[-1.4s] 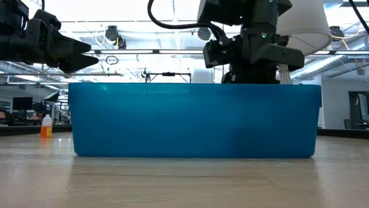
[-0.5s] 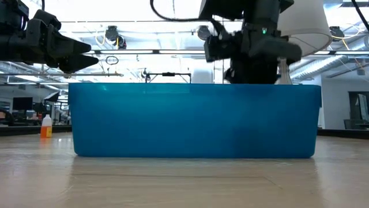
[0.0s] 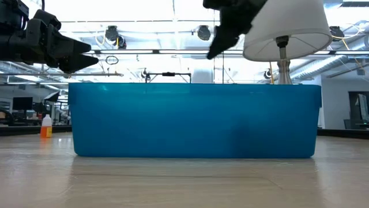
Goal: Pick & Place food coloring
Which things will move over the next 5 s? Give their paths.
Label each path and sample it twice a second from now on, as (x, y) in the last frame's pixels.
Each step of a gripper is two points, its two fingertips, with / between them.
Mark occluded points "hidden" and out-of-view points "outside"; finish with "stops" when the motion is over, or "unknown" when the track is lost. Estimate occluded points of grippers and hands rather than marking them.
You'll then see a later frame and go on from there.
white-capped food coloring bottle: hidden hidden hidden hidden hidden (197, 81) (241, 81) hidden hidden hidden hidden
robot's right gripper: (211, 54)/(209, 58) (200, 102)/(200, 101) (195, 127)/(195, 125) (197, 128)/(198, 126) (195, 127)/(195, 126) (198, 79)/(197, 79) (242, 81)/(240, 81) (243, 107)/(242, 107) (247, 115)/(246, 115) (248, 115)/(246, 115) (244, 98)/(241, 101)

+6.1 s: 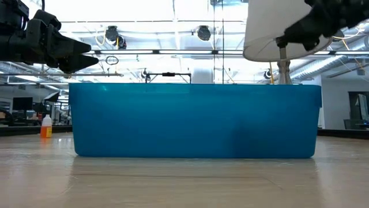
robot's left gripper: (101, 60)/(93, 48) (101, 60)/(93, 48) (101, 58)/(93, 45) (101, 54)/(93, 36) (100, 65)/(97, 41) (96, 86)/(109, 73) (118, 110)/(128, 109) (115, 124)/(124, 129) (119, 125)/(127, 128) (120, 126)/(124, 127) (121, 126)/(123, 127)
robot's right gripper: (281, 33)/(279, 38) (292, 50)/(287, 55) (296, 54)/(290, 58) (293, 40)/(288, 45) stops

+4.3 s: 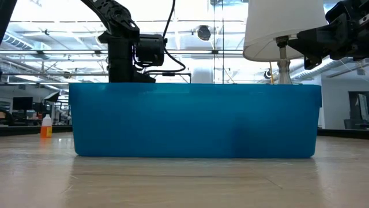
robot's left gripper: (120, 125)/(125, 127) (120, 126)/(123, 127) (122, 126)/(123, 127) (129, 101)/(130, 101) (144, 56)/(145, 54) (134, 118)/(133, 119) (137, 121)/(135, 123) (142, 67)/(144, 66) (99, 85)/(108, 89) (92, 117)/(102, 119) (92, 125)/(103, 127)

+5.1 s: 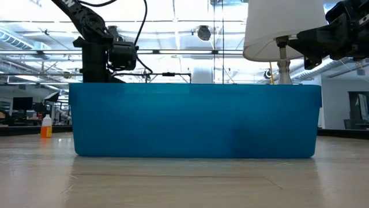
robot's left gripper: (92, 125)/(103, 127) (94, 126)/(104, 128) (95, 127)/(103, 127) (91, 127)/(97, 128) (93, 127)/(98, 128) (88, 133)/(93, 134) (96, 130)/(101, 131) stops

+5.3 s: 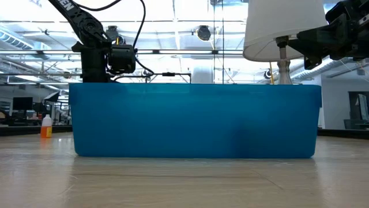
robot's left gripper: (98, 130)/(101, 131) (100, 123)/(102, 123) (151, 61)/(153, 59) (137, 89)/(136, 87) (133, 130)/(131, 130) (133, 128)/(130, 128) (136, 59)/(139, 53) (64, 81)/(73, 84) (44, 110)/(57, 112) (40, 126)/(54, 127) (43, 128)/(57, 128)

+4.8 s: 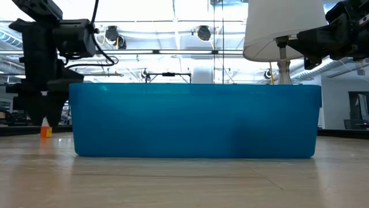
orange food coloring bottle: (47, 127) (47, 127) (47, 127) (49, 127) (89, 83) (142, 69) hidden hidden hidden hidden hidden
robot's left gripper: (41, 128)/(55, 129) (43, 128)/(56, 128) (44, 128)/(55, 128) (47, 128)/(51, 128) (90, 89)/(92, 88) (145, 68)/(146, 65) (144, 116)/(144, 115) (147, 122)/(147, 121) (147, 122)/(147, 120) (150, 123)/(149, 120) (146, 92)/(146, 88)

